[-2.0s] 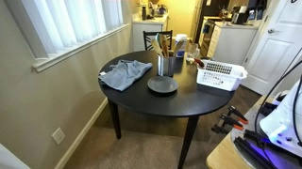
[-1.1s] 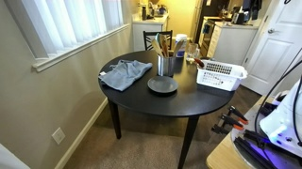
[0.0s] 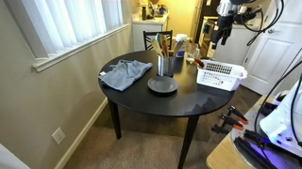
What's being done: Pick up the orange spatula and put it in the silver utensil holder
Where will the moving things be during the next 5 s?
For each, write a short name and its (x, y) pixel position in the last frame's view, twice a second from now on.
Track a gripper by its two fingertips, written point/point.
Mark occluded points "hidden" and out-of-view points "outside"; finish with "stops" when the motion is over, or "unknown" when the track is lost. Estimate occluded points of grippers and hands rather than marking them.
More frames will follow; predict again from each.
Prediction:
orange spatula: (208, 71) (208, 71) (208, 71) (208, 71) (208, 71) (208, 71) (209, 71) (209, 71) (211, 72) (213, 71) (213, 74)
gripper: (223, 45)/(214, 49) (221, 50)/(213, 54) (219, 50)/(210, 54) (208, 54)/(198, 59) (205, 53)/(195, 58) (205, 53)/(195, 58) (206, 54)/(196, 59) (207, 54)/(197, 60) (207, 56)/(199, 61) (205, 59)/(202, 60) (204, 59)/(204, 60)

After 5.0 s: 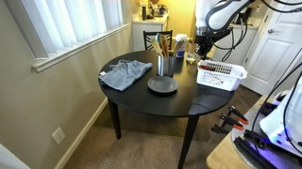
orange spatula: (213, 74) (213, 74) (213, 74) (213, 74) (213, 74) (213, 74) (213, 72) (212, 64) (211, 57) (207, 47) (198, 36)
gripper: (204, 59)/(204, 60) (205, 59)/(201, 61) (204, 57)/(197, 64) (209, 56)/(201, 65) (209, 59)/(202, 67) (208, 63)/(204, 69) (206, 62)/(205, 64) (205, 59)/(205, 59) (207, 49)/(207, 50) (208, 35)/(207, 35) (204, 22)/(203, 22)

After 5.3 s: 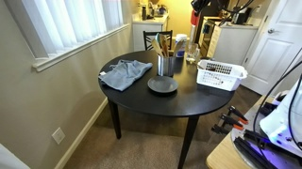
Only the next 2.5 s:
orange spatula: (193, 29) (180, 27) (176, 33) (176, 40) (176, 47) (171, 54)
gripper: (197, 15)/(196, 16) (186, 15)/(186, 15) (183, 22)/(182, 22) (184, 30)/(183, 30) (186, 31)/(182, 29) (191, 34)/(181, 30)

